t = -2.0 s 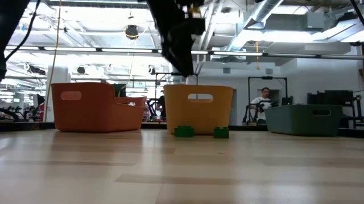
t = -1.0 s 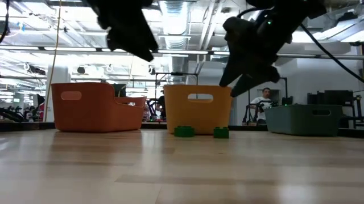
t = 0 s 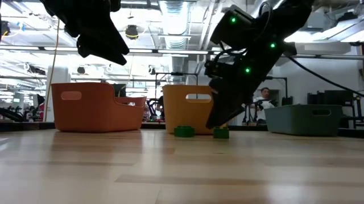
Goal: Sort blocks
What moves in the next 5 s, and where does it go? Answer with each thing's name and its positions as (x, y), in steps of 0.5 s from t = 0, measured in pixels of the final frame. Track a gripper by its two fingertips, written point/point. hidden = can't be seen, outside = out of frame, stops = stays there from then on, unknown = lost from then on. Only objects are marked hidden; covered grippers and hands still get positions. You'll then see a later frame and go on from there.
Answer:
small green block: (221, 133) (233, 123) (245, 113) (280, 88) (301, 103) hidden hidden hidden hidden hidden hidden
robot's left gripper: (126, 62)/(129, 52) (126, 62)/(128, 53) (126, 62)/(128, 52) (130, 56)/(133, 44) (131, 54)/(134, 41) (130, 55)/(133, 41) (158, 80)/(168, 73) (180, 114)/(202, 110) (178, 125)/(202, 127) (181, 133)/(204, 135) (189, 138)/(198, 139)
robot's right gripper: (208, 126)/(216, 125) (222, 133)/(228, 131) (233, 124)/(236, 124) (277, 84)/(283, 84) (296, 101)/(304, 101) (289, 99)/(303, 100) (274, 48)/(286, 57) (271, 32)/(281, 46) (269, 29)/(279, 44) (264, 22)/(274, 38) (263, 21)/(273, 37)

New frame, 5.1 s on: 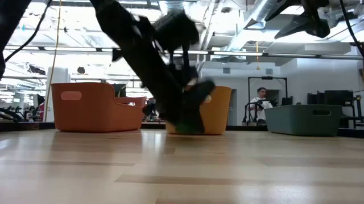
large green block: (185, 127) (199, 89) (213, 50) (218, 36) (224, 23) (228, 21) (235, 26) (271, 55) (304, 83) hidden hidden
robot's left gripper: (192, 133)/(200, 133) (220, 65)/(224, 68) (224, 38)/(231, 40) (228, 31)/(235, 32) (233, 18)/(241, 18) (237, 10)/(245, 8) (230, 15)/(243, 14) (220, 28)/(239, 19) (190, 53)/(206, 37) (146, 34)/(157, 23) (133, 30)/(140, 20)
robot's right gripper: (265, 21)/(274, 38) (249, 8)/(258, 31) (224, 17)/(234, 41) (237, 31)/(248, 51) (222, 14)/(231, 37) (217, 12)/(223, 29) (222, 17)/(225, 24) (281, 63)/(286, 66) (297, 85)/(302, 85) (287, 104)/(294, 104) (280, 74)/(292, 79)

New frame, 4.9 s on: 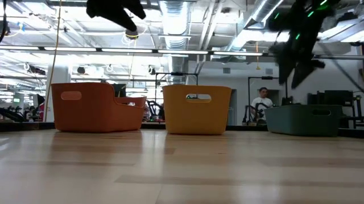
robot's left gripper: (138, 31)/(146, 19) (117, 41)/(122, 28) (103, 50)/(104, 38) (98, 57)/(98, 52) (94, 60)/(94, 60) (94, 72)/(94, 72) stops
robot's right gripper: (281, 88)/(293, 91) (297, 26)/(305, 40) (321, 2)/(324, 20) outside/(343, 15) (322, 3)/(322, 24) (305, 23)/(307, 42) (305, 32)/(305, 44) (287, 30)/(288, 40) (282, 28)/(280, 37) (286, 20)/(286, 21) (295, 48)/(294, 50)

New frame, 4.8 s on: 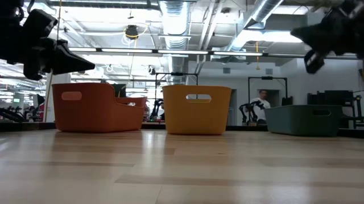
robot's left gripper: (94, 69)/(94, 69) (92, 61)/(92, 61) (53, 41)/(52, 41) (53, 65)/(53, 64) stops
robot's right gripper: (291, 30)/(291, 31) (298, 53)/(297, 55) (298, 69)/(296, 71) (298, 73)/(296, 75) stops

